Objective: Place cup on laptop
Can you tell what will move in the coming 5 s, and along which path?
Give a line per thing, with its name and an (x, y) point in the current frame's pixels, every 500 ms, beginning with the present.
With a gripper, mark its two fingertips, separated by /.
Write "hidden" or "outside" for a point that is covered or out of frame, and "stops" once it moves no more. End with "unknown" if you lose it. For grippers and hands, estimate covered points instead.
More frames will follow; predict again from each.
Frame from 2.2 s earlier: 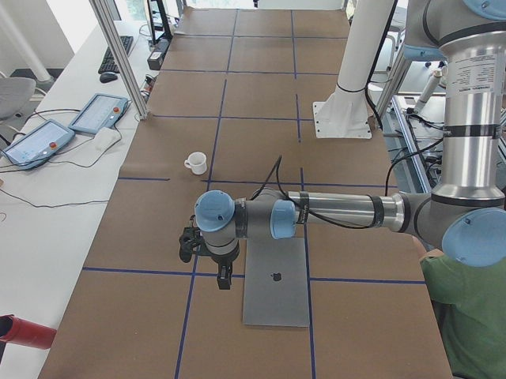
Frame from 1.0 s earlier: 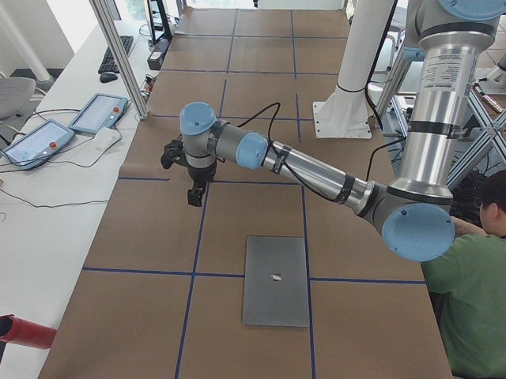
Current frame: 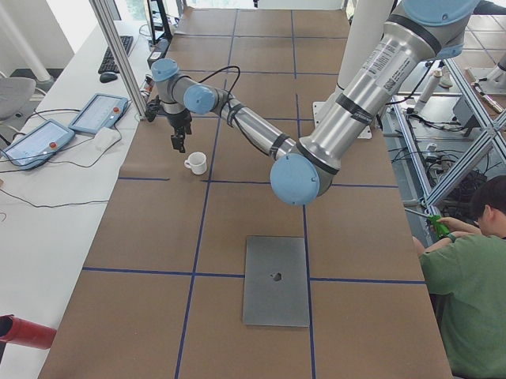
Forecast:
white cup: (197, 163) (197, 163) (197, 163) (197, 163) (198, 162) (200, 163) (192, 159) (206, 170) (232, 188) (265, 226) (274, 250)
robot's left gripper: (183, 153)/(190, 136) (179, 153)/(184, 137) (182, 163)/(186, 148) (184, 169)/(189, 154) (190, 170)/(193, 158) (191, 170)/(192, 165) (182, 166)/(183, 163) (185, 164)/(186, 162) (215, 189)/(216, 186) (250, 232)/(250, 228) (261, 265)/(262, 261)

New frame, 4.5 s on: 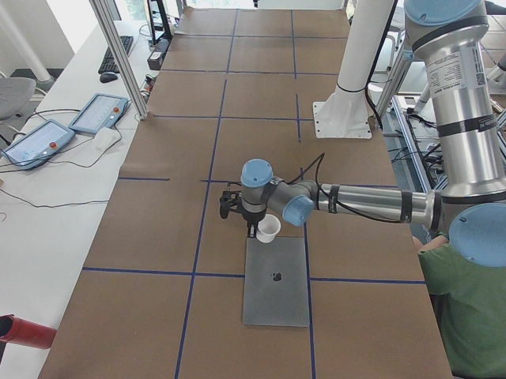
white cup: (267, 228) (275, 251) (281, 272) stops
robot's left gripper: (251, 234)/(251, 230) (261, 267)/(262, 263) (264, 277)/(264, 273) (263, 281)/(264, 269) (254, 281)/(257, 257) (214, 275)/(221, 251) (202, 285)/(210, 257) (215, 284)/(221, 254) (224, 286)/(228, 256) (227, 288)/(231, 258) (230, 291)/(233, 260)

